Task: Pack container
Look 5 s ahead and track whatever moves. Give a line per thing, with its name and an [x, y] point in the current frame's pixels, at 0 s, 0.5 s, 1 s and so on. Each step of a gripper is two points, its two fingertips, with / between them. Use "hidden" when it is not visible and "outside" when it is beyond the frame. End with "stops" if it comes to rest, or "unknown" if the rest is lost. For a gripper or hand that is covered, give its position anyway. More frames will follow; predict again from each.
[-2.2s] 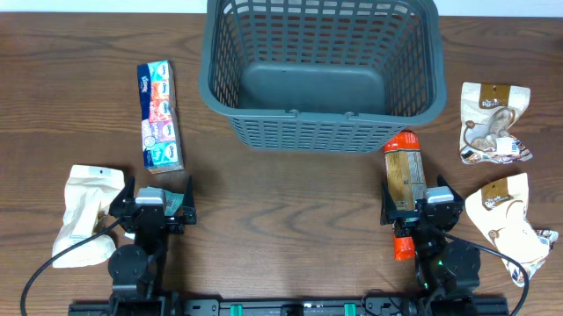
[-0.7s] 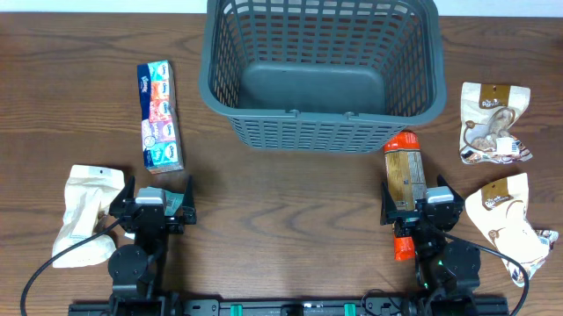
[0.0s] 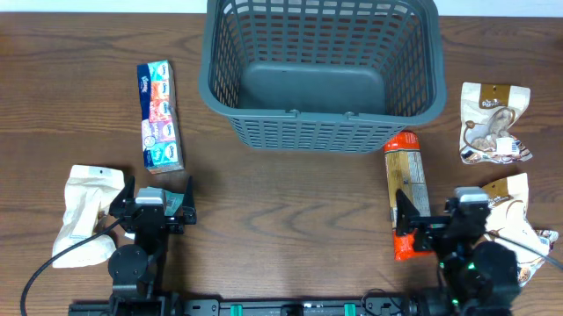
robot's right gripper: [401, 191]/[450, 190] [424, 182]/[482, 183] [433, 172]/[493, 174] [429, 170]/[482, 175] [407, 175]/[452, 178] [397, 173]/[439, 176] [386, 182]/[426, 185] [384, 184]/[422, 187] [388, 190]/[427, 194] [405, 190]/[415, 192] [406, 187]/[414, 189]

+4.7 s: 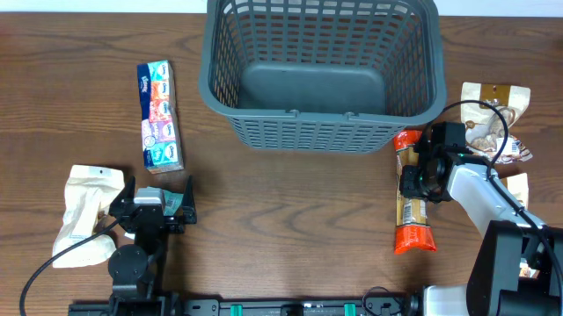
orange-ended spaghetti packet: [412, 191] [413, 183] [467, 142] [513, 84] [457, 49] [364, 56] [324, 77] [315, 121] stops
robot's right gripper: [405, 189]/[414, 191] [408, 179]/[416, 181] [464, 143]/[471, 147] [530, 74]/[541, 77] [431, 35]/[440, 30] [339, 44]/[343, 36] [321, 95]/[323, 89] [313, 119]/[323, 83] [320, 58]/[350, 17] [522, 57]/outside [515, 94]/outside

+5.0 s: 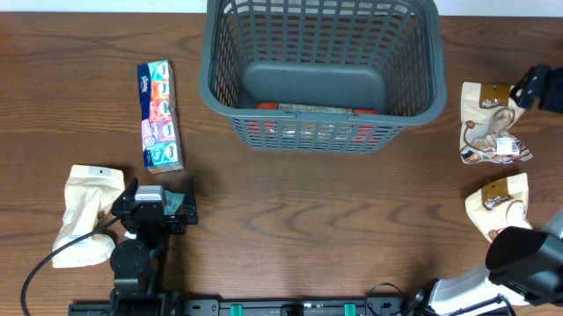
cream and brown snack pouch: [494, 123] [494, 123] [494, 123] [494, 123] [491, 126] [490, 113] [489, 47] [369, 43] [327, 69] [323, 86] [324, 90]
robot's right gripper: [515, 94]/outside [498, 115]/[544, 126] [487, 123]/[528, 134] [479, 129]/[518, 139] [479, 135]/[497, 140] [484, 127]/[485, 128] [516, 8]/[519, 8] [359, 30]/[359, 28] [327, 64]/[327, 62] [321, 91]/[333, 54] [397, 24]/outside

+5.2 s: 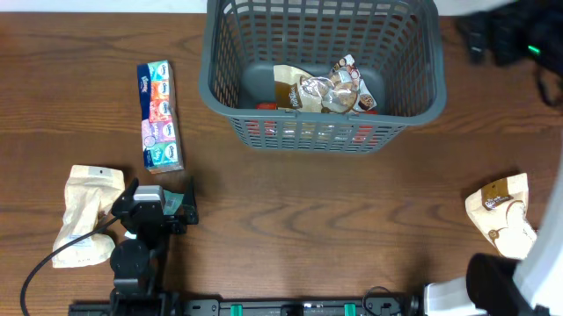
robot's right gripper: [475, 25]/[546, 6] [525, 107]/outside [452, 205]/[510, 217] [494, 197]/[560, 209] [488, 178]/[541, 182] [490, 189]/[539, 193] [485, 204]/[529, 202] [472, 198]/[511, 194] [469, 197]/[509, 191] [483, 209]/[524, 208] [497, 220]/[541, 220]

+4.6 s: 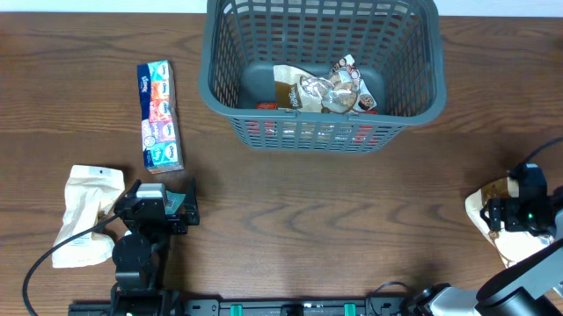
cream and brown snack pouch: [510, 227] [510, 227] [510, 226] [509, 224] [504, 202] [509, 147] [507, 61] [425, 31] [333, 71] [323, 88] [322, 88]
robot's right gripper: [486, 214]/[527, 213] [496, 223]/[539, 224] [490, 223]/[523, 224] [502, 214]/[502, 214] [499, 197]/[499, 197] [502, 140]/[502, 140] [526, 21]/[526, 21] [371, 19]/[371, 19] [324, 67]/[324, 67] [316, 94]/[337, 58] [318, 36]/outside

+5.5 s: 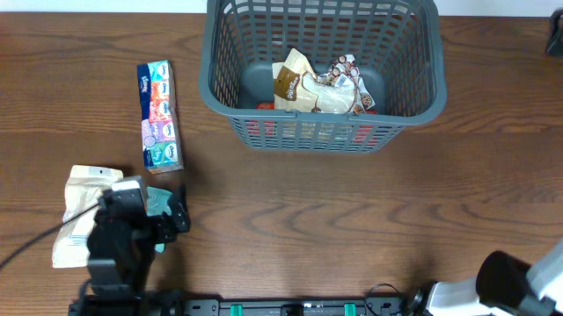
multicolour tissue multipack: [160, 116] [160, 116] [160, 116] [160, 116] [160, 116] [165, 107] [176, 83] [187, 60] [218, 44] [280, 38] [317, 35]
robot's left gripper: [127, 192]/[177, 186] [86, 154]/[144, 142] [94, 109]/[144, 98] [116, 104]/[159, 98] [142, 118]/[180, 116] [154, 119]/[177, 118] [157, 120]/[170, 120] [122, 33]/[141, 34] [245, 29]/[260, 46] outside/[295, 11] [305, 49]/[304, 65]
robot's right gripper: [553, 24]/outside [454, 115]/[491, 135] [422, 139]/[458, 156] stops

